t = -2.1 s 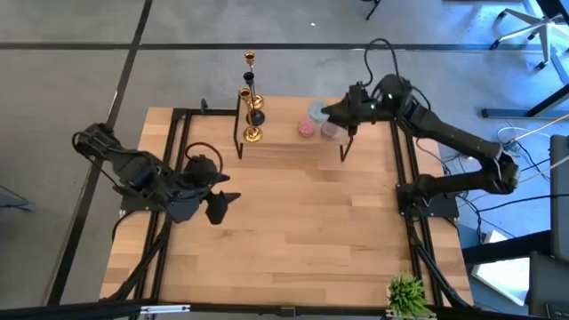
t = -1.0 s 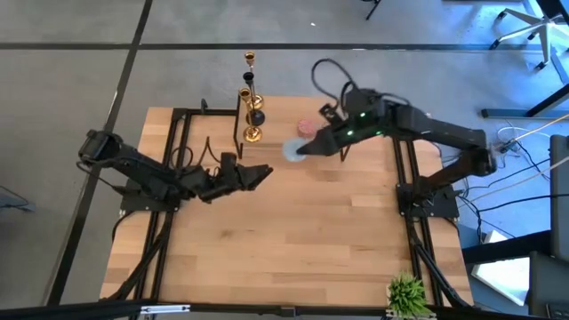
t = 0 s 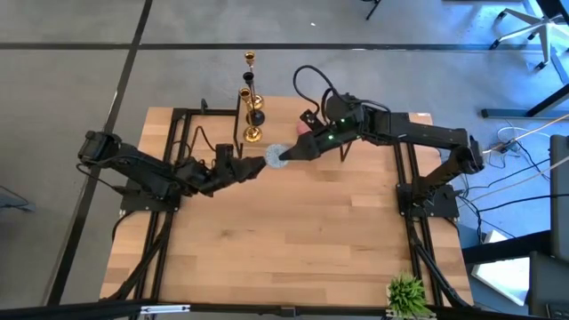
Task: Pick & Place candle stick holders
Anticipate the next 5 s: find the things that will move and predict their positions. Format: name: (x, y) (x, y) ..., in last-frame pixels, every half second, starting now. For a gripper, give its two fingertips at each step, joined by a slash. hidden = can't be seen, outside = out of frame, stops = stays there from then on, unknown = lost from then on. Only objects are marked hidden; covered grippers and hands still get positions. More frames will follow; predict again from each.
blue patterned round candle tin: (276, 156) (274, 156) (271, 158) (276, 146) (296, 114) (312, 91) (315, 102) (319, 107) (318, 110) stops
robot's left gripper: (271, 159)/(264, 159) (271, 158)/(264, 159) (271, 158)/(264, 159) (270, 159)/(264, 160) (270, 169)/(265, 171) (267, 173)/(263, 175) (267, 174)/(262, 177) stops
robot's right gripper: (279, 158)/(282, 157) (277, 157)/(279, 157) (272, 161)/(275, 161) (271, 150)/(274, 150) (293, 97)/(298, 100) (308, 89)/(313, 96) (313, 101)/(320, 107) (316, 107)/(323, 111) (314, 107)/(323, 112) (314, 108)/(325, 114) (318, 112)/(329, 117)

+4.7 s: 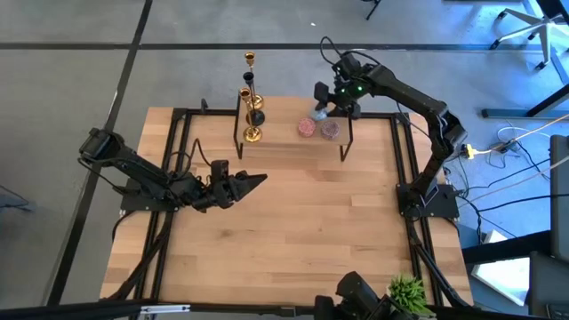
robot's right gripper: (315, 110)/(326, 116) (319, 112)/(330, 118) (322, 77)/(331, 84) (305, 78)/(308, 79) (301, 133)/(302, 127) (314, 174)/(314, 173) (326, 207)/(326, 207) (326, 240)/(326, 240) (316, 213)/(316, 213) (324, 175)/(324, 175) (347, 173)/(347, 173)

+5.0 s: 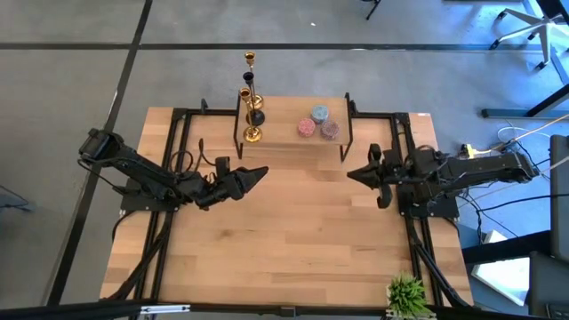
robot's left gripper: (268, 168)/(267, 171) (270, 168)/(269, 170) (271, 170)/(270, 172) (271, 171)/(271, 174) (276, 179)/(276, 181) (267, 173)/(267, 173) (236, 167)/(236, 167) (229, 175)/(229, 175) (231, 182)/(231, 182) (232, 182)/(232, 182) (229, 188)/(229, 188)

